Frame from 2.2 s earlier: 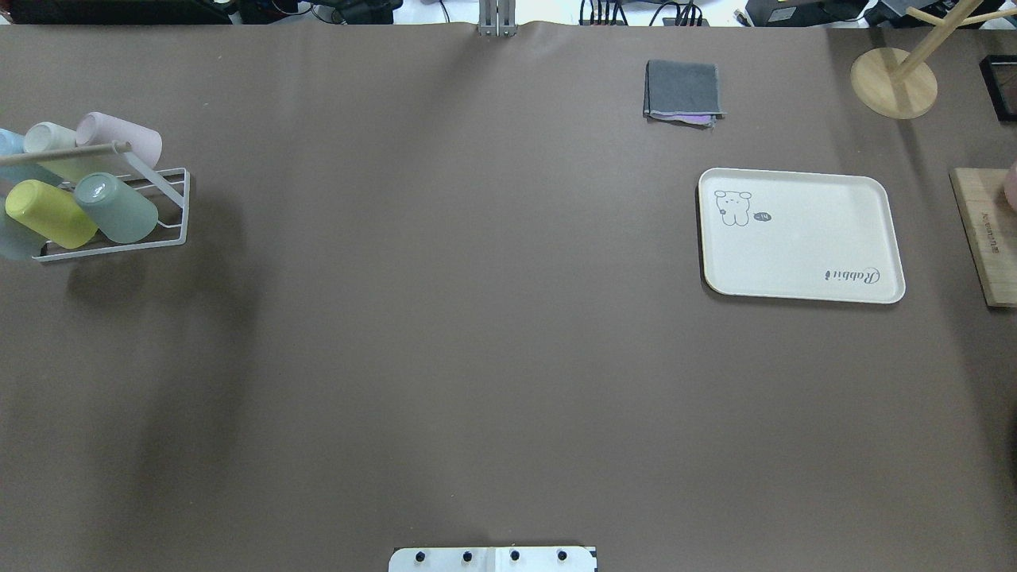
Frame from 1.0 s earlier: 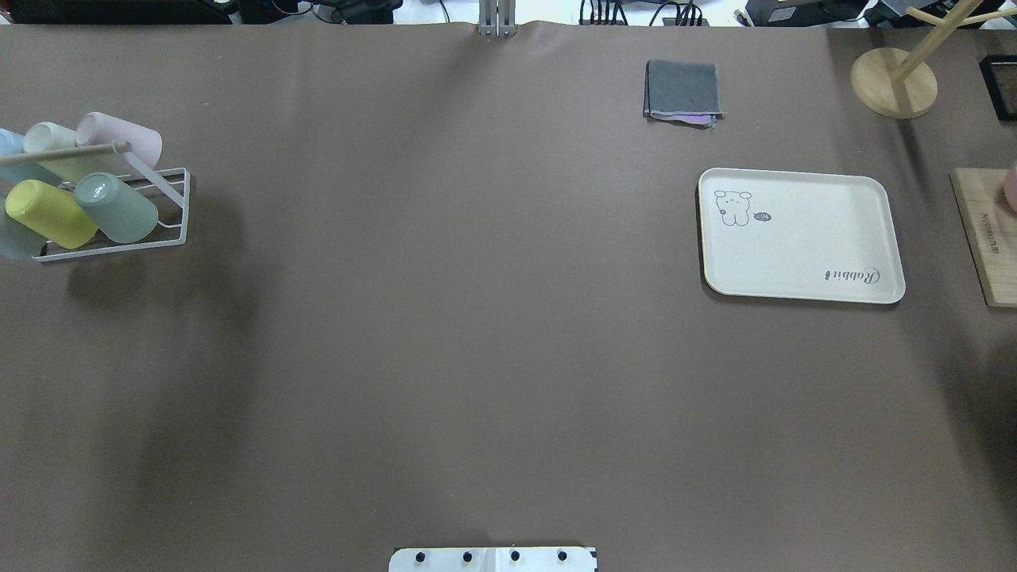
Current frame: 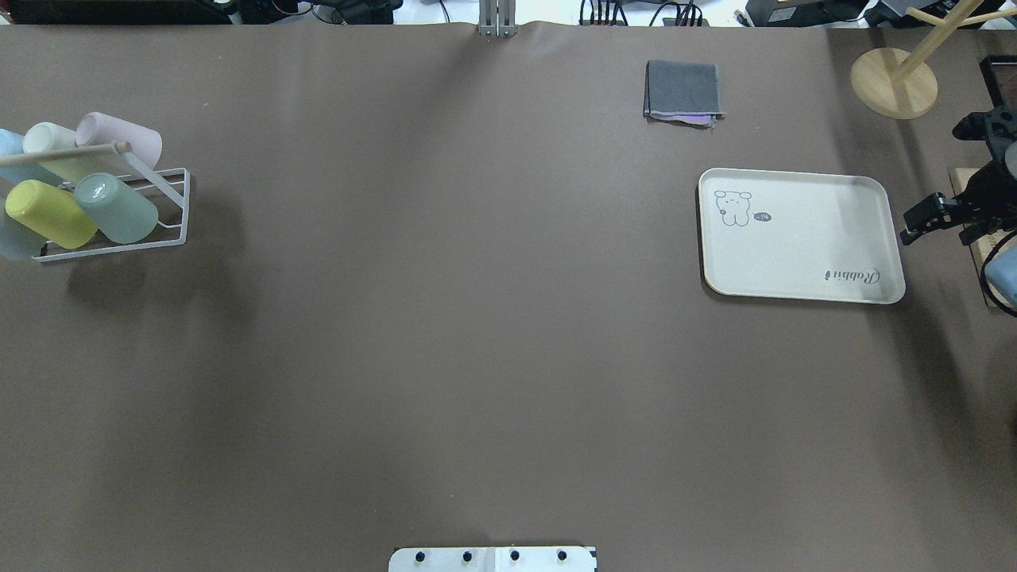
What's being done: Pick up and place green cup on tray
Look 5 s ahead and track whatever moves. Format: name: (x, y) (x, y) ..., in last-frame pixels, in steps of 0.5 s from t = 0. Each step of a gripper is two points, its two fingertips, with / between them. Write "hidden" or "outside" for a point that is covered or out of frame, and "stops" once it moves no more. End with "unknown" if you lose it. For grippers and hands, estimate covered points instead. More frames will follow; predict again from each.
white rectangular tray: (801, 235) (801, 235) (801, 235) (802, 235) (805, 236) (806, 236) (798, 230) (781, 220) (723, 212) (613, 225) (509, 254)
robot's left gripper: outside outside outside/(43, 224) (39, 206)/(85, 275) (115, 236)/(127, 316) (116, 245)/(91, 311) (143, 249)/(95, 289) (148, 240)/(89, 268) (142, 230)/(78, 253) (151, 219)/(88, 242) (145, 216)/(84, 240)
robot's right gripper: (907, 240)/(963, 240) (883, 250)/(939, 249) (885, 260)/(933, 259) (893, 263)/(922, 262) (903, 262)/(910, 262) (901, 256)/(905, 256) (899, 244)/(902, 244) (897, 232)/(899, 232) (841, 218)/(844, 218) (726, 232)/(729, 233) (621, 268)/(624, 269)

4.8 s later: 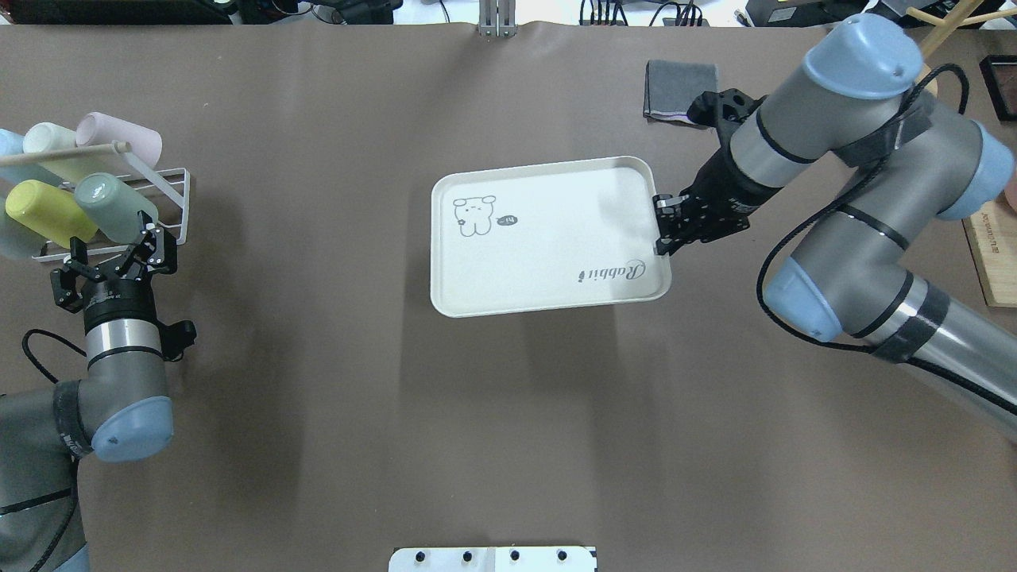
white rectangular tray: (550, 237) (471, 273) (431, 296) (433, 305) (435, 313) stops
green cup: (116, 207) (114, 207) (111, 206) (110, 206) (110, 205) (102, 197) (53, 175) (26, 149) (117, 183) (249, 227) (365, 242)
robot's left gripper: (144, 216)/(82, 239) (147, 216)/(86, 240) (137, 208)/(75, 232) (145, 206)/(82, 228) (150, 199)/(88, 222) (132, 182)/(83, 201) (90, 164)/(41, 183) (29, 128)/outside (105, 153)/(104, 189) (241, 209)/(263, 254) (362, 228)/(387, 268)
robot's right gripper: (663, 250)/(667, 250) (574, 297)/(577, 297) (535, 327)/(538, 328) (535, 339)/(539, 339) (528, 328)/(554, 333) (582, 273)/(638, 274) (760, 269)/(811, 255) (935, 303)/(989, 285) outside outside outside

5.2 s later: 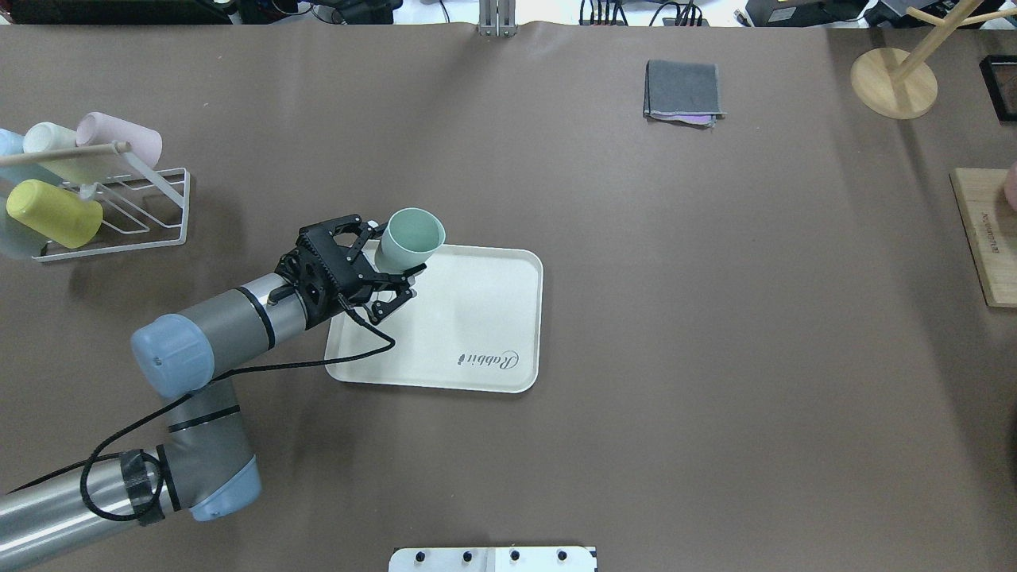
green cup: (408, 243) (438, 278) (458, 302) stops
robot's left gripper: (396, 230)/(421, 267) (432, 274)/(456, 308) (451, 294)/(474, 328) (454, 294)/(476, 327) (454, 289)/(476, 324) (449, 282)/(473, 319) (426, 280)/(456, 328) (394, 266)/(427, 319) (330, 201)/(371, 257) (179, 90)/(233, 137) outside

